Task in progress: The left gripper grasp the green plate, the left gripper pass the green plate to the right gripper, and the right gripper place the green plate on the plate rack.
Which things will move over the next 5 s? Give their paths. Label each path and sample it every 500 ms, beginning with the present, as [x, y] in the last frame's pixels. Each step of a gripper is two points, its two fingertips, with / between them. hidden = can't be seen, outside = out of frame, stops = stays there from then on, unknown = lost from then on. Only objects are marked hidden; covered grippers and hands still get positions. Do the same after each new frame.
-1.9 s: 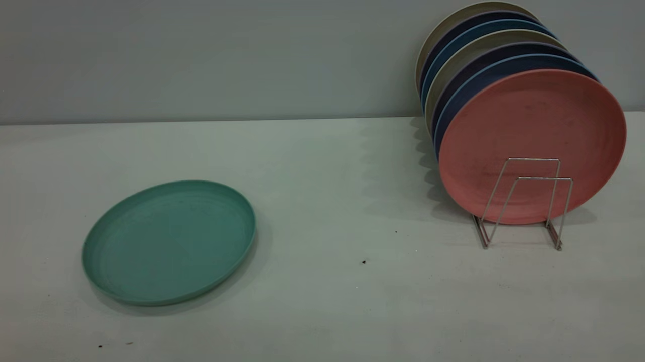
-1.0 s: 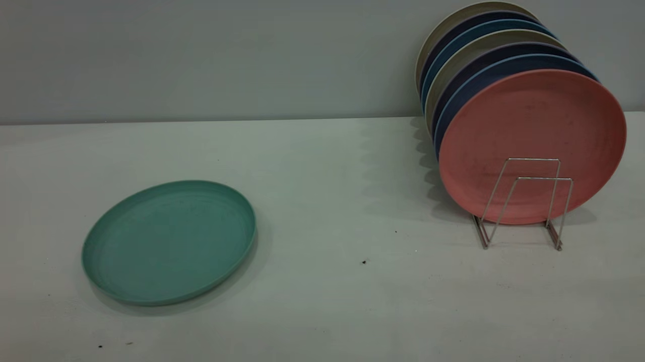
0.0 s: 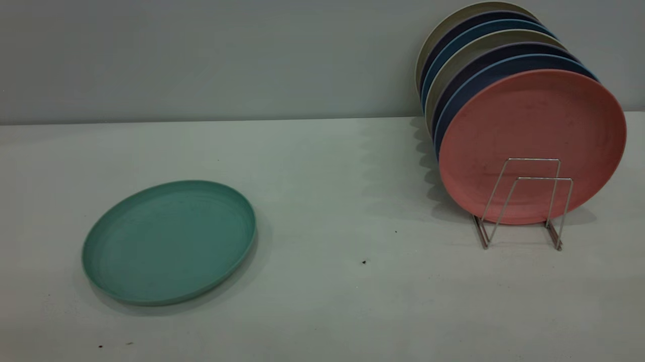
green plate: [169, 242] [169, 242] [169, 242] [169, 242] [169, 242] [174, 240] [185, 238] [219, 207] [309, 208] [380, 220] [434, 213]
robot's left gripper: outside outside [16, 176]/[61, 161] [55, 205]/[87, 183] [64, 266]/[95, 243] [94, 282]/[117, 261] [112, 267]/[113, 266] [140, 231]/[141, 231] [226, 210]/[227, 210] [288, 223]/[288, 223] [334, 210]/[335, 209]
robot's right gripper: outside outside outside outside outside outside outside [607, 95]/[633, 106] [520, 155]/[541, 163] [500, 198]/[519, 207] [499, 197]/[518, 205]

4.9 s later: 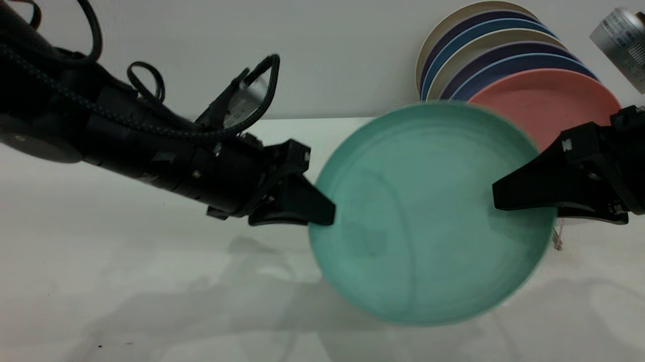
green plate: [432, 213] [444, 211] [442, 222] [445, 210] [496, 190] [581, 103] [572, 79] [571, 72] [565, 88] [556, 119] [549, 147]
robot's left gripper: [328, 215]/[329, 215] [340, 207]/[341, 206] [329, 236]/[344, 227] [208, 249]/[222, 241] [139, 255]/[161, 245] [138, 255]/[160, 244] stops
robot's right gripper: [498, 197]/[518, 206] [510, 201]/[515, 203] [510, 207]/[514, 209] [511, 203]/[515, 205] [544, 160]/[546, 158] [636, 25]/[634, 19] [613, 18]/[612, 11] [613, 8]/[612, 1] [600, 35]/[600, 28] [594, 43]/[593, 31] [572, 57]/[572, 43]

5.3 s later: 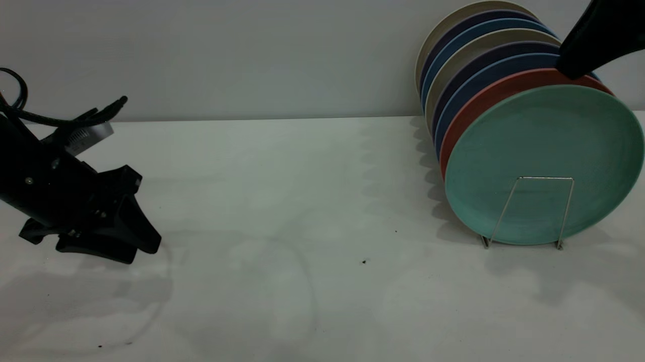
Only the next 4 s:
robot's left gripper: [134, 252]/[157, 243] [83, 233]/[109, 228] outside outside outside outside outside outside outside
robot's right gripper: [566, 69]/[569, 58] [610, 109]/[629, 111] outside outside outside outside outside outside outside

